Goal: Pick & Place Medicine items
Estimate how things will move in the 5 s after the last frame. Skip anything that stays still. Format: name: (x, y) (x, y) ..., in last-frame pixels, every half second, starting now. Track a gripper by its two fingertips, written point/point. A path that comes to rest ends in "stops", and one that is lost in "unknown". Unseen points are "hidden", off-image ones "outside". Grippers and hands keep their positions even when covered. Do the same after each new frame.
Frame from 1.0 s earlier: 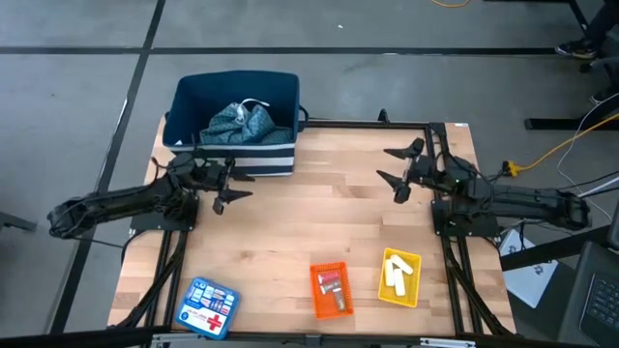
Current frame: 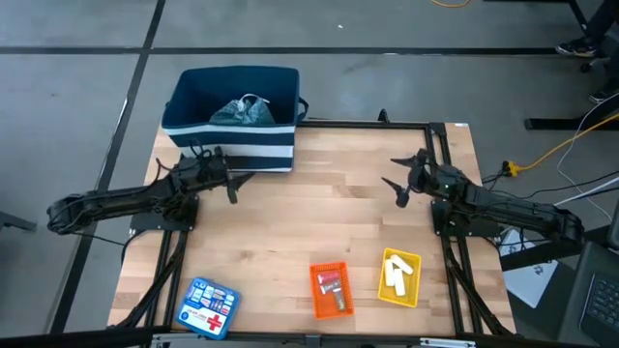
robot's left gripper: (250, 156)/(255, 167) (257, 173)/(259, 184) (256, 184)/(259, 196) (257, 189)/(259, 201) (257, 190)/(258, 202) (250, 183)/(252, 195) (234, 172)/(234, 184) stops
robot's right gripper: (382, 177)/(390, 159) (381, 181)/(388, 163) (380, 182)/(387, 163) (379, 188)/(383, 169) (379, 188)/(383, 169) (383, 188)/(388, 168) (390, 186)/(395, 165) stops

